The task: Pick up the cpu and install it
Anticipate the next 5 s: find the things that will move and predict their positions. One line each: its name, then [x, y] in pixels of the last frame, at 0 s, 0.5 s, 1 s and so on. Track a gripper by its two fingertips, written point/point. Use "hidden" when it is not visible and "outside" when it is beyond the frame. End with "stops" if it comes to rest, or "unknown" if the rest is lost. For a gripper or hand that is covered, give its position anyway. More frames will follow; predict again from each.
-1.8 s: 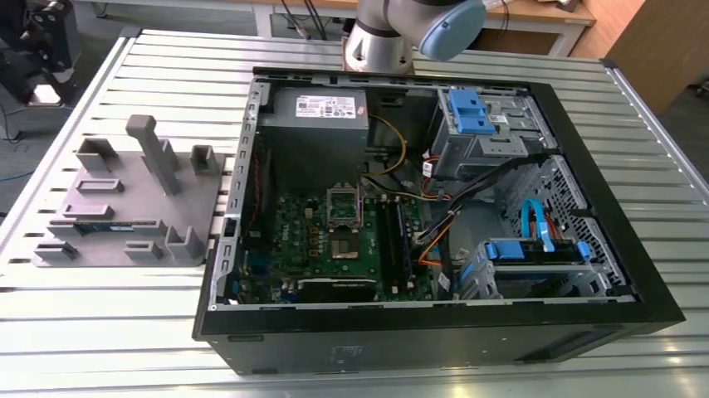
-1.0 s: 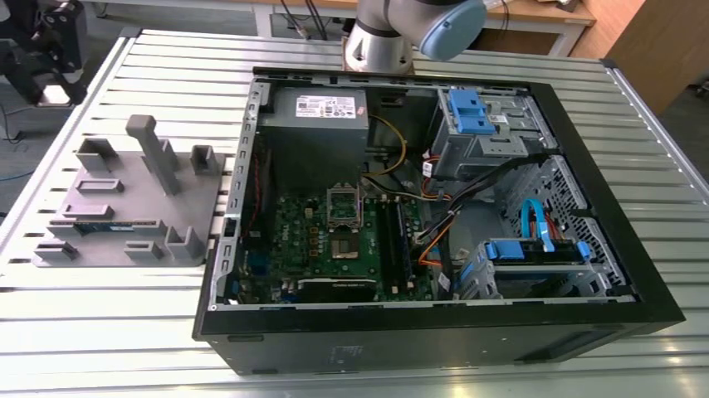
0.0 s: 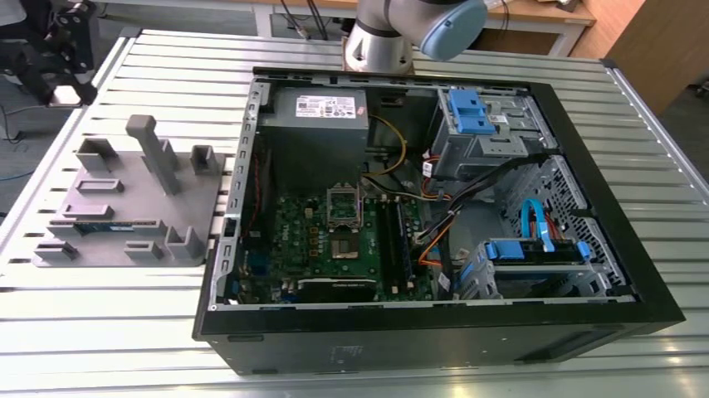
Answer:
square silver CPU chip: [65, 96] [70, 96] [74, 96] [78, 96] [83, 96] [86, 97] [90, 97] [93, 97] [97, 97] [101, 97] [104, 97]
gripper: [94, 106]/[58, 108] [99, 106]/[63, 108] [103, 106]/[67, 108] [107, 106]/[71, 108] [110, 107]/[74, 108] [114, 107]/[78, 108] [118, 107]/[82, 108] [122, 107]/[86, 108] [125, 107]/[89, 108] [128, 107]/[93, 108] [132, 107]/[96, 108]

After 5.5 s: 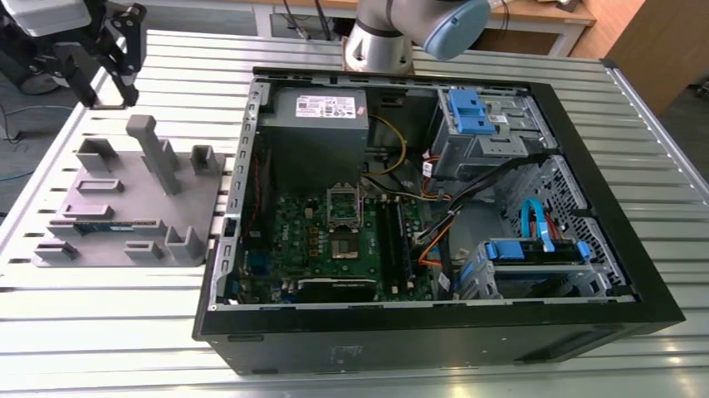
square silver CPU chip: [107, 97] [112, 97] [117, 98] [121, 98] [126, 98] [130, 98] [134, 98] [138, 98] [143, 99] [148, 99] [152, 99]
gripper: [135, 107]/[100, 108] [139, 107]/[103, 109] [143, 107]/[107, 109] [147, 107]/[111, 109] [151, 107]/[116, 109] [156, 107]/[120, 109] [160, 107]/[125, 109] [164, 108]/[129, 109] [168, 108]/[133, 109] [172, 108]/[137, 109] [176, 108]/[141, 109]

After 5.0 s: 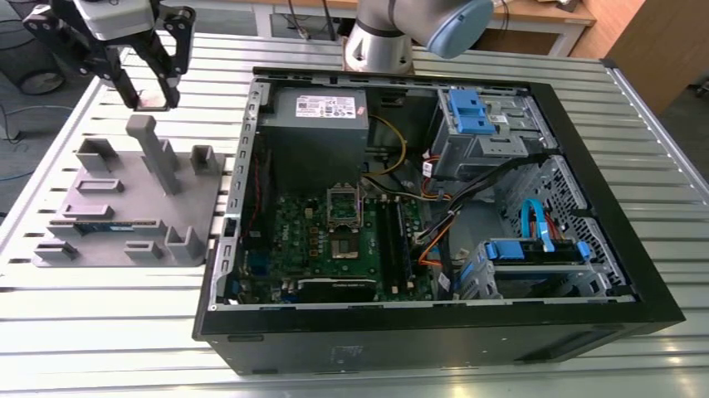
square silver CPU chip: [152, 99] [155, 99] [161, 100] [168, 101] [175, 101] [180, 101] [185, 101] [191, 101] [195, 101] [200, 102] [204, 102]
gripper: [176, 108]/[141, 109] [181, 108]/[146, 109] [186, 108]/[151, 109] [193, 108]/[158, 110] [199, 108]/[164, 110] [204, 108]/[169, 110] [209, 108]/[175, 110] [214, 109]/[180, 110] [219, 109]/[184, 110] [223, 109]/[188, 110] [227, 109]/[192, 110]

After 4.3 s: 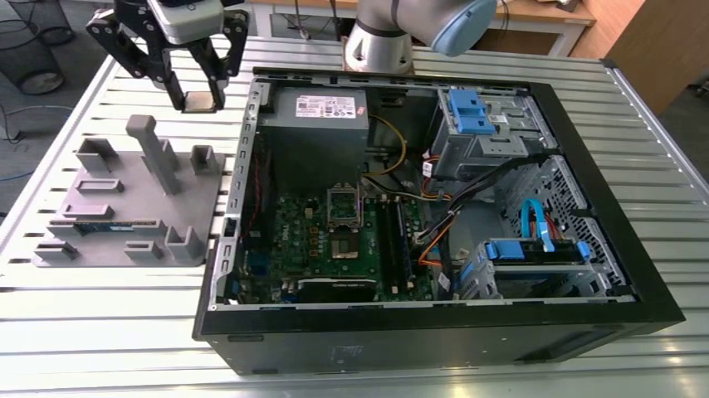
square silver CPU chip: [198, 102] [202, 102] [207, 102] [213, 102] [218, 102] [224, 103] [230, 103] [237, 103] [243, 103] [250, 104] [257, 104]
gripper: [221, 109]/[187, 110] [225, 109]/[191, 110] [230, 109]/[195, 110] [235, 109]/[200, 110] [240, 109]/[206, 110] [245, 109]/[211, 111] [252, 109]/[218, 111] [258, 109]/[224, 111] [265, 110]/[231, 111] [271, 110]/[237, 111] [277, 110]/[244, 111]

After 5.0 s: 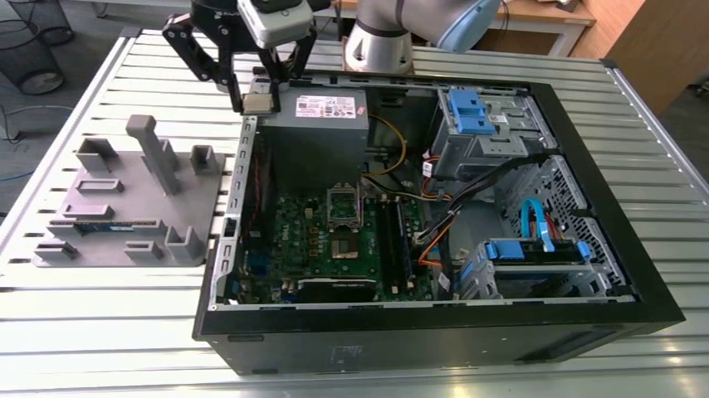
square silver CPU chip: [257, 104] [264, 104] [270, 105] [277, 105] [284, 105] [291, 105] [298, 105] [306, 105] [313, 106] [320, 106] [327, 106]
gripper: [277, 110]/[244, 111] [284, 110]/[250, 111] [291, 110]/[257, 112] [297, 110]/[264, 112] [303, 110]/[270, 112] [310, 111]/[277, 112] [317, 111]/[284, 112] [324, 111]/[291, 112] [331, 111]/[299, 112] [339, 111]/[306, 113] [346, 111]/[313, 113]

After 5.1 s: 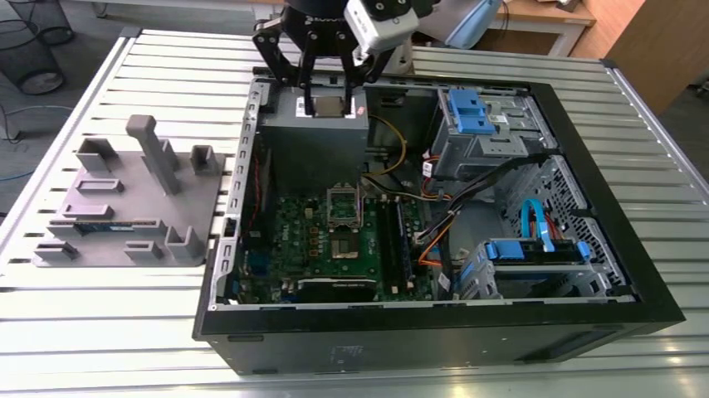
square silver CPU chip: [328, 106] [333, 107] [338, 107] [338, 109] [338, 110] [338, 113] [338, 117] [338, 123] [338, 130] [338, 137] [338, 144]
gripper: [347, 111]/[315, 113] [354, 111]/[322, 113] [355, 111]/[323, 113] [355, 112]/[323, 114] [355, 114]/[323, 116] [355, 117]/[322, 119] [356, 122]/[322, 123] [356, 129]/[322, 130] [357, 136]/[322, 138] [357, 144]/[322, 146] [358, 149]/[322, 151]

